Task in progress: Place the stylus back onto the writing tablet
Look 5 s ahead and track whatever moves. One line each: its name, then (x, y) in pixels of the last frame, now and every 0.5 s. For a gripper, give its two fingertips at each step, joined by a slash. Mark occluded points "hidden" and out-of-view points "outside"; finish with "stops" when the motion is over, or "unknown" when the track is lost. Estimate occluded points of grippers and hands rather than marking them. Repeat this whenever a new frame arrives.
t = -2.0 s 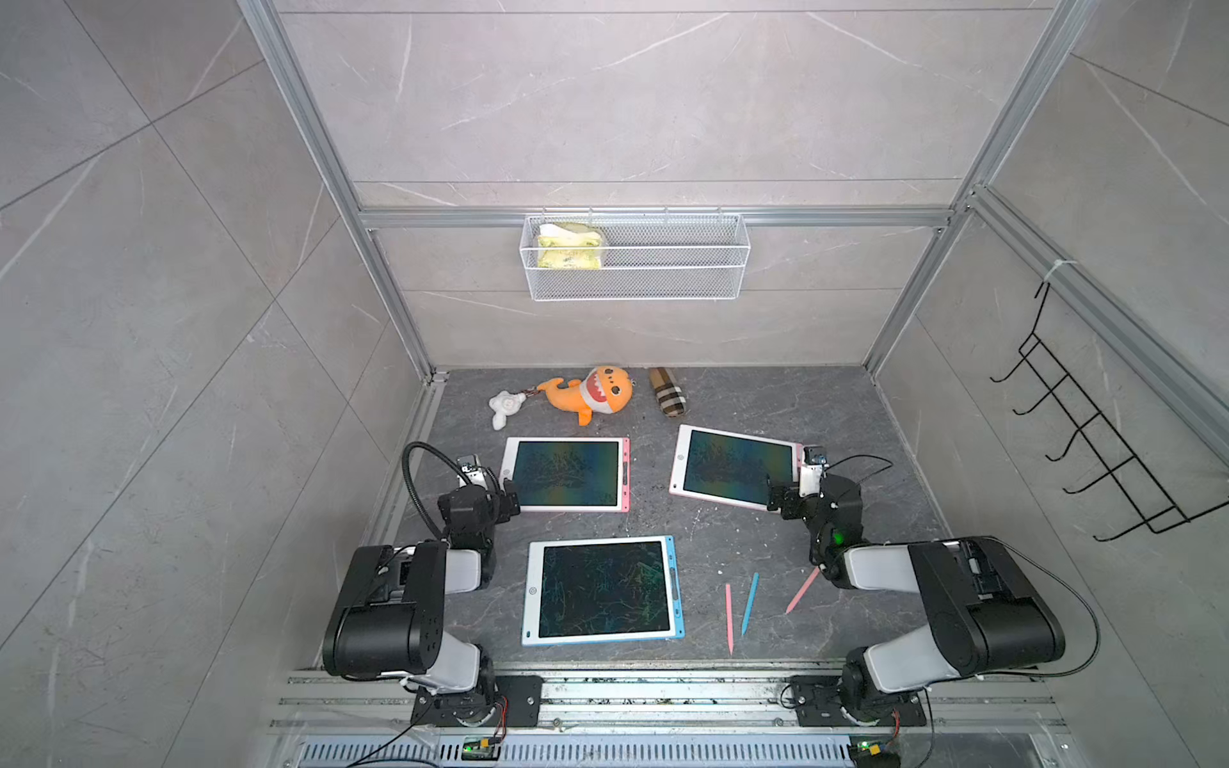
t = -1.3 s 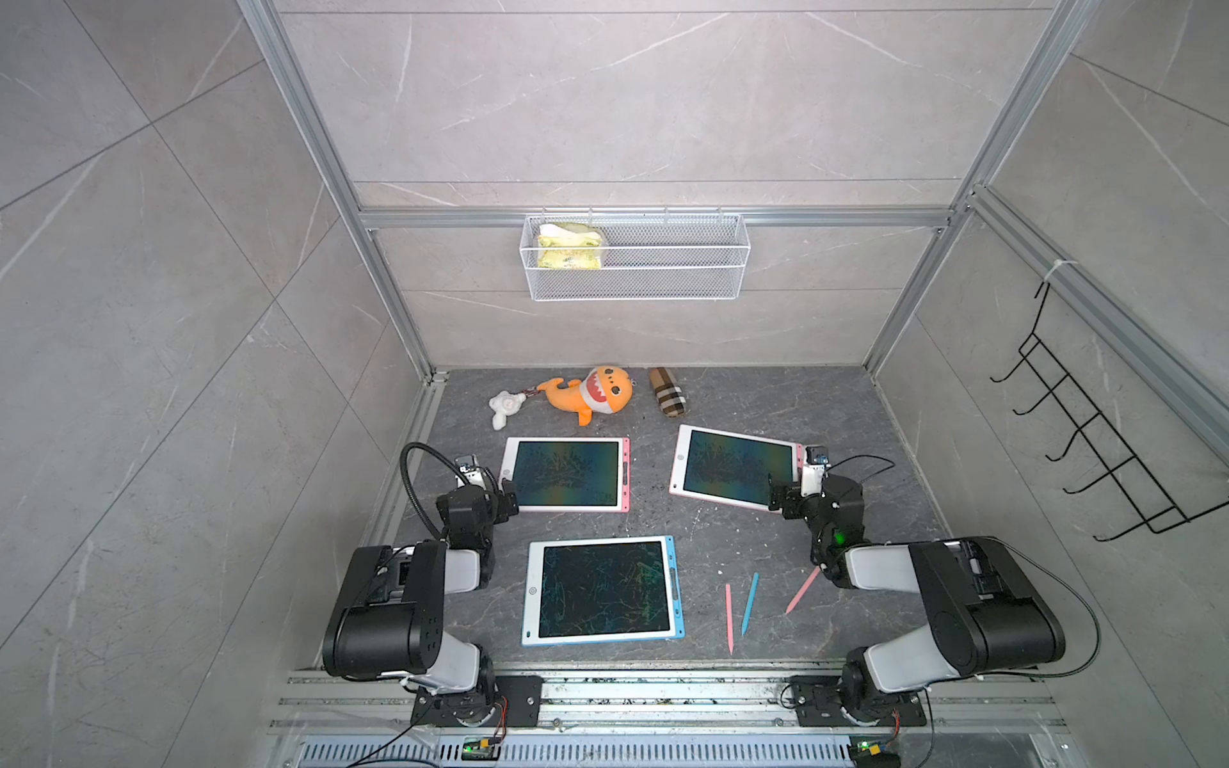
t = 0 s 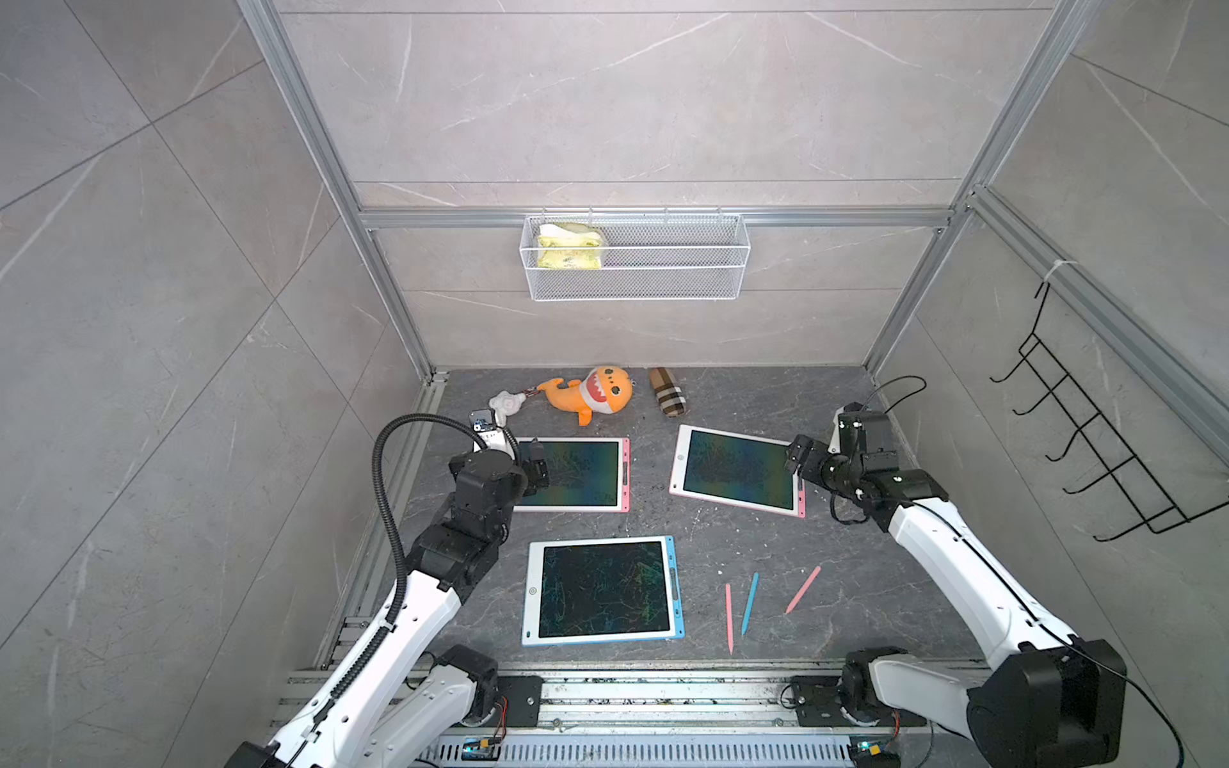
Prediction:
pink stylus: (803, 589) (803, 589) (803, 589) (803, 589) (803, 591) (803, 589) (791, 574) stops
left gripper: (541, 463)/(543, 484) (585, 488)/(582, 511) (641, 501)/(633, 527) (671, 488)/(663, 511) (685, 481)/(679, 502) (691, 480)/(686, 501) stops
right gripper: (787, 467)/(793, 445) (811, 531)/(822, 506) (804, 576)/(817, 554) (790, 578)/(811, 578) (787, 576)/(810, 583) (791, 576)/(808, 582) (783, 561)/(801, 566) (783, 549)/(801, 557) (783, 553)/(801, 559) (772, 572)/(791, 580) (772, 574)/(791, 580)

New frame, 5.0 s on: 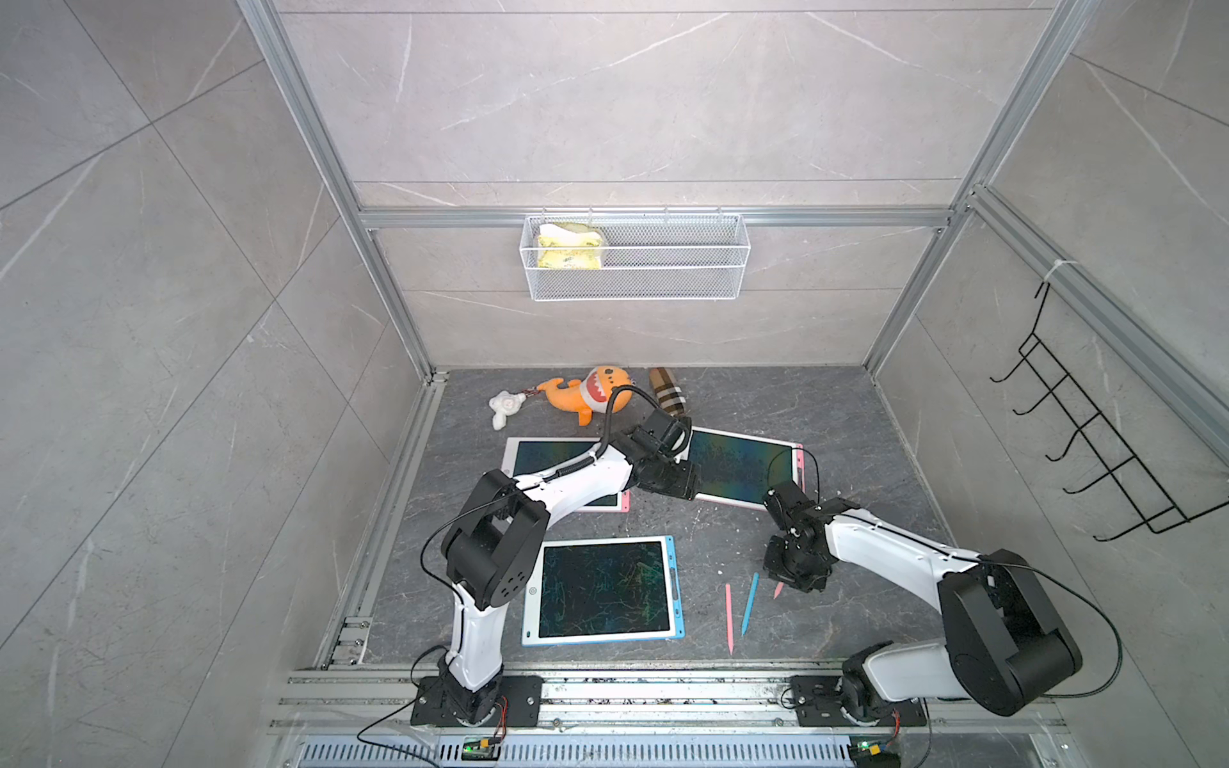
pink stylus: (787, 570) (787, 569) (787, 568) (787, 568) (787, 568) (788, 566) (789, 560) (793, 509) (799, 488) stops
left gripper: (695, 482)/(689, 499) (695, 484)/(689, 501) (695, 485)/(688, 503) (695, 486)/(688, 503) (695, 487)/(688, 503) (695, 488)/(688, 503) (695, 488)/(688, 503) (691, 484)/(686, 499) (686, 467)/(680, 480) stops
right gripper: (772, 574)/(791, 580) (774, 568)/(792, 574) (775, 562)/(793, 568) (776, 561)/(793, 566) (777, 561)/(793, 566) (778, 558)/(794, 564) (779, 552)/(795, 558) (785, 505)/(799, 509) (793, 482)/(805, 484) (799, 472)/(806, 474) (796, 469)/(805, 473)

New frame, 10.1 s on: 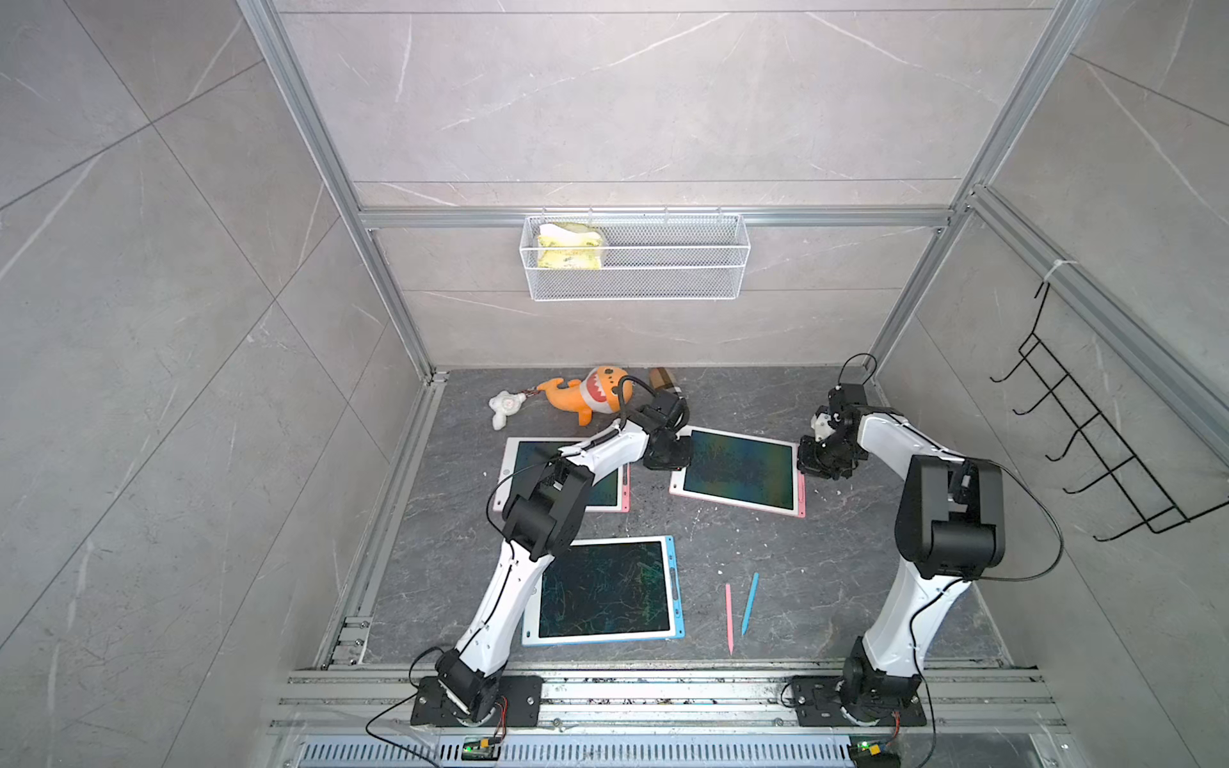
blue stylus: (749, 605) (749, 605) (749, 605) (749, 605) (749, 605) (749, 605) (749, 605) (747, 603) (754, 598) (778, 590) (802, 581)
left gripper: (689, 457)/(680, 468) (686, 460)/(677, 472) (683, 463)/(674, 476) (660, 477)/(651, 492) (604, 508)/(598, 528) (581, 539)/(574, 557) (571, 556)/(564, 573) stops
right gripper: (799, 468)/(806, 472) (795, 468)/(804, 474) (791, 468)/(801, 475) (785, 491)/(795, 493) (776, 546)/(785, 535) (719, 558)/(731, 545) (694, 560)/(710, 546) (703, 555)/(718, 542) (711, 554)/(725, 542) (718, 568)/(727, 552) (725, 581)/(729, 562)

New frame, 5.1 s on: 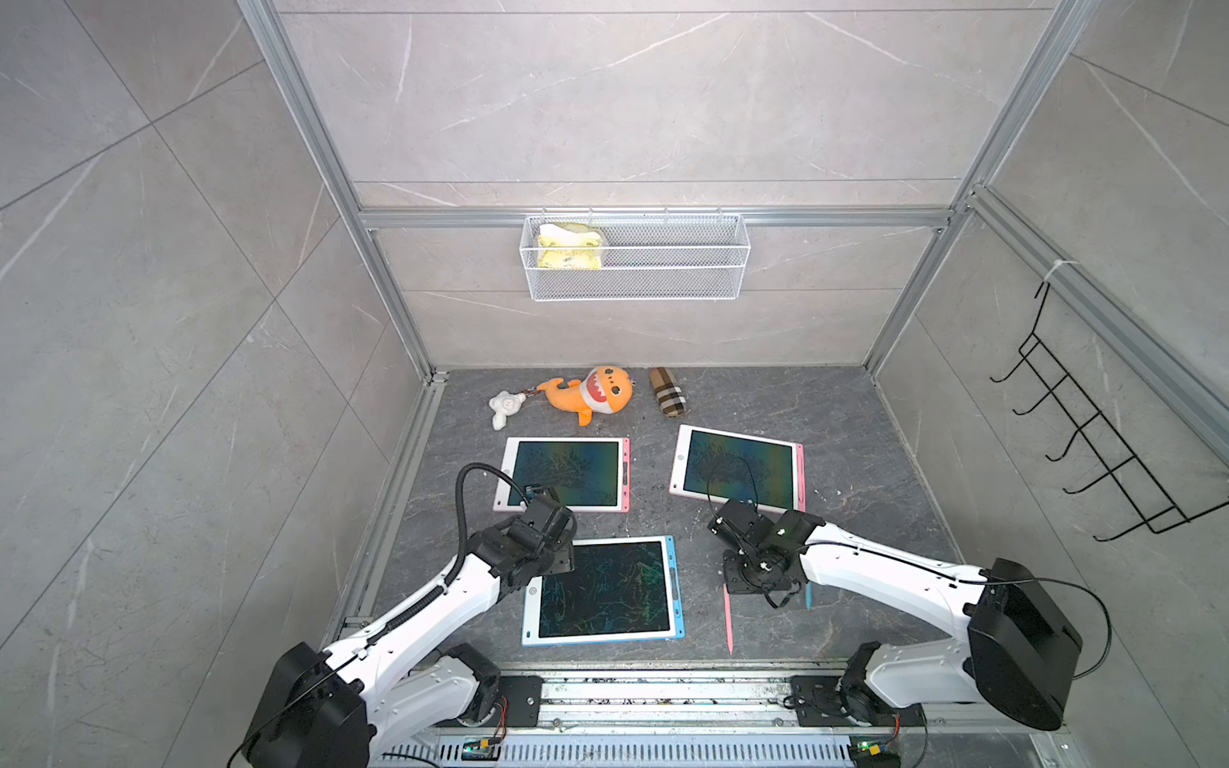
blue stylus: (806, 580) (881, 588) (895, 591) (895, 591) (889, 586) (879, 580) (879, 580) (879, 580) (876, 579) (866, 578) (862, 578)
right gripper: (726, 584)/(730, 564) (753, 556)/(758, 535) (812, 533)/(826, 519) (856, 539)/(876, 539) (853, 538)/(876, 552) (835, 528)/(862, 551) (840, 520)/(866, 544) (856, 526)/(881, 548) (851, 531)/(875, 551) (827, 522)/(850, 545) (831, 509)/(849, 523)

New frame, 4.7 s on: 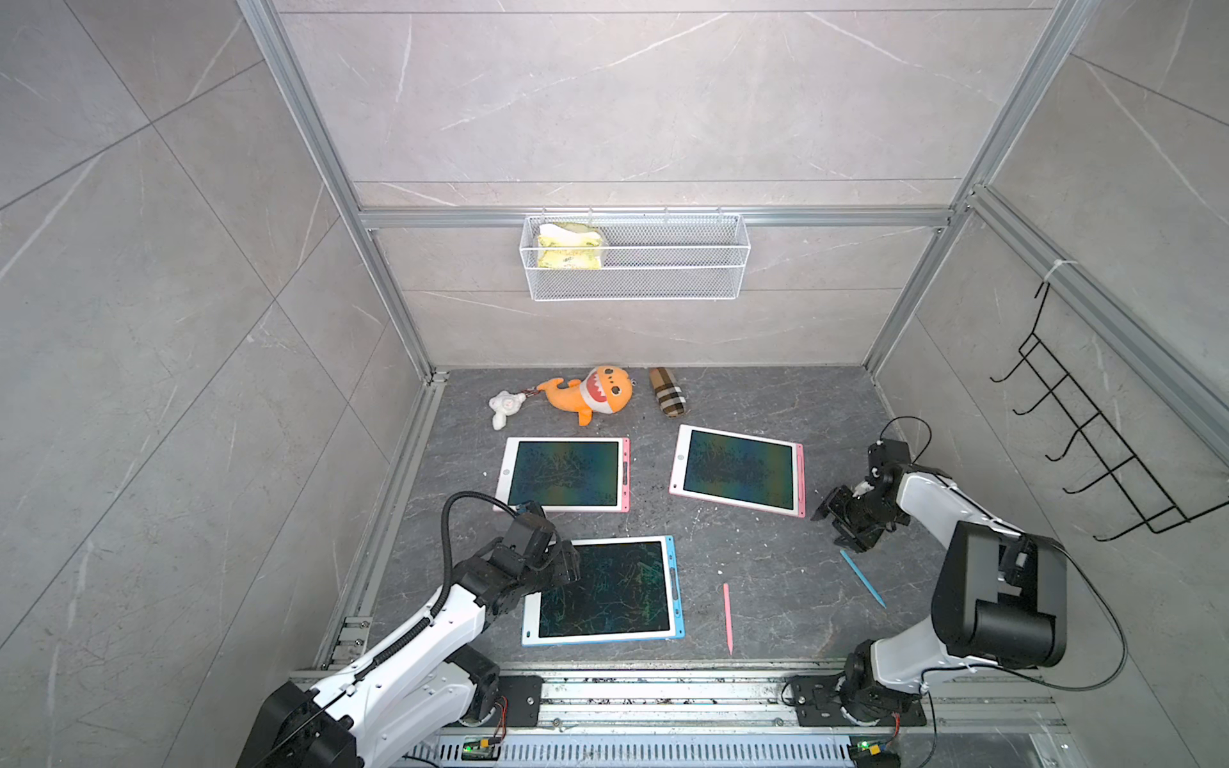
blue stylus: (862, 578) (862, 578) (862, 578) (862, 578) (862, 578) (862, 578) (862, 578) (837, 547) stops
right gripper: (814, 516)/(837, 541) (843, 504)/(856, 511) (851, 518)/(861, 519) (845, 548)/(856, 553) (841, 561)/(852, 568) (838, 557)/(850, 565) (833, 551)/(845, 561) (803, 515)/(816, 526) (791, 478)/(803, 488) (824, 515)/(835, 524) (823, 532)/(835, 542)

